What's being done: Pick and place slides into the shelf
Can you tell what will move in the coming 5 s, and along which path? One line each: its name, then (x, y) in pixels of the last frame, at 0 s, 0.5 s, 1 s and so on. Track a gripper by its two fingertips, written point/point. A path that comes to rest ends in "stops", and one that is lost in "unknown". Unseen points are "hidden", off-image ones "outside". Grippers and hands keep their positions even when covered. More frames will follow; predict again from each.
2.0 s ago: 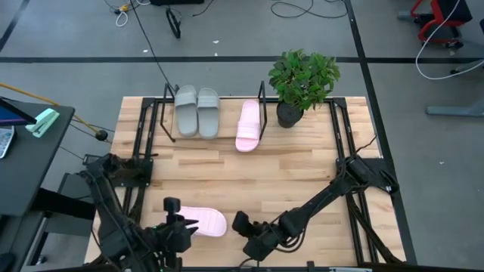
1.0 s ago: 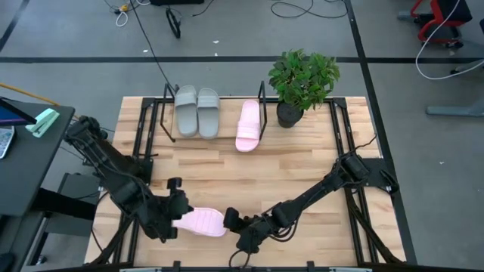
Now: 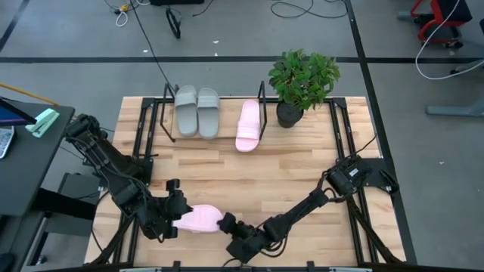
pink slide sandal: (195, 218) (194, 215) (198, 206) (218, 188) (239, 174) (255, 164) (257, 173) (256, 185) (257, 188) stops
robot's left gripper: (193, 210)/(193, 210) (193, 210)/(193, 212) (194, 211)/(194, 212) (190, 215)/(190, 215) (194, 203)/(194, 204) (193, 178)/(193, 179) (199, 164)/(199, 165) (220, 181)/(221, 185) (227, 175)/(229, 189) (228, 173)/(230, 187) (228, 171)/(229, 185)
robot's right gripper: (222, 226)/(218, 223) (218, 227)/(214, 223) (213, 209)/(213, 208) (245, 192)/(245, 190) (281, 179)/(283, 177) (283, 185)/(284, 184) (283, 194)/(285, 192) (284, 196)/(286, 194) (293, 199)/(294, 197) stops

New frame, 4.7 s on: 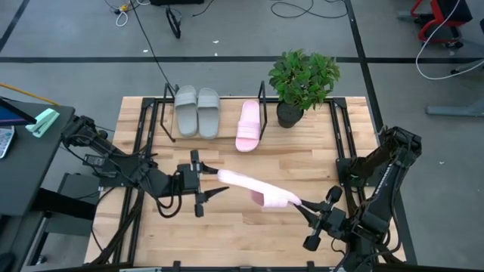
pink slide sandal: (259, 189) (258, 190) (256, 192) (255, 194) (256, 195) (257, 196) (255, 195) (254, 193) (250, 189) (240, 183) (237, 162)
robot's left gripper: (228, 172)/(229, 186) (229, 167)/(231, 181) (232, 169)/(233, 184) (232, 177)/(231, 189) (232, 178)/(231, 191) (232, 179)/(231, 193) (233, 176)/(231, 195) (232, 175)/(232, 190) (229, 171)/(229, 177) (225, 167)/(225, 173) (228, 154)/(229, 159)
robot's right gripper: (294, 202)/(295, 200) (295, 203)/(296, 201) (295, 206)/(296, 204) (293, 201)/(294, 199) (298, 203)/(300, 201) (299, 204)/(300, 202) (297, 201)/(298, 199) (296, 199)/(297, 197) (290, 199)/(292, 197) (266, 203)/(268, 198) (265, 222)/(266, 209)

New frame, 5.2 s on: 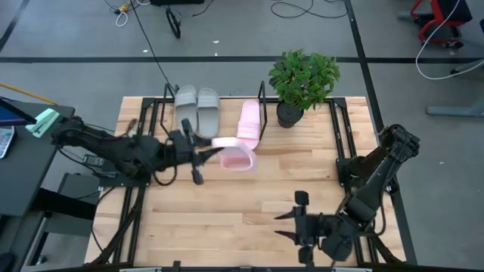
pink slide sandal: (235, 154) (224, 138) (221, 125) (224, 123) (226, 121) (227, 125) stops
robot's left gripper: (223, 144)/(224, 148) (216, 121)/(217, 125) (216, 108)/(217, 110) (222, 105)/(222, 107) (224, 101)/(224, 103) (226, 106)/(227, 107) (228, 103)/(229, 104) (228, 100)/(230, 104) (224, 95)/(228, 100) (221, 105)/(225, 110) (220, 96)/(222, 103)
robot's right gripper: (274, 231)/(273, 219) (274, 227)/(274, 216) (265, 218)/(265, 207) (257, 210)/(258, 200) (254, 201)/(255, 191) (252, 195)/(253, 185) (252, 197)/(252, 187) (249, 196)/(248, 187) (241, 183)/(240, 173) (235, 183)/(233, 174) (229, 170)/(229, 162)

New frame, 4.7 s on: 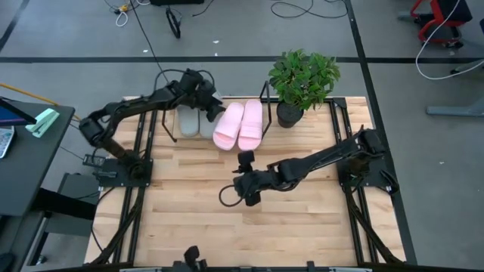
robot's left gripper: (222, 104)/(225, 109) (217, 105)/(218, 113) (203, 147)/(203, 156) (195, 163)/(196, 169) (186, 167)/(187, 172) stops
robot's right gripper: (234, 181)/(232, 172) (227, 164)/(227, 156) (222, 162)/(223, 154) (221, 151)/(223, 143) (214, 150)/(215, 143) (217, 150)/(219, 143) (220, 146)/(222, 140) (225, 144)/(226, 143) (226, 150)/(227, 146) (229, 152)/(230, 144) (232, 147)/(232, 144)

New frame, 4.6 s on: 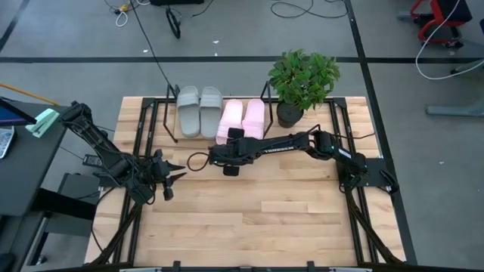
robot's right gripper: (230, 152)/(231, 144) (233, 146)/(233, 145) (235, 151)/(235, 148) (235, 149)/(235, 144) (236, 149)/(236, 141) (234, 151)/(235, 142) (233, 149)/(234, 144) (234, 151)/(234, 145) (233, 150)/(234, 141) (249, 147)/(250, 142) (253, 151)/(253, 150)

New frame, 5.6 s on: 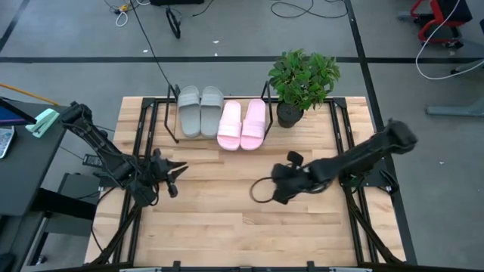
robot's left gripper: (187, 163)/(189, 166) (190, 156)/(192, 159) (194, 142)/(197, 144) (200, 136)/(202, 138) (199, 132)/(201, 134) (199, 131)/(201, 133) (200, 132)/(202, 134) (200, 132)/(202, 135) (203, 137)/(203, 137) (189, 132)/(190, 132) (187, 132)/(187, 132)
robot's right gripper: (274, 175)/(274, 174) (284, 170)/(284, 170) (284, 165)/(284, 165) (285, 158)/(285, 158) (293, 157)/(293, 157) (298, 156)/(298, 156) (302, 162)/(302, 162) stops

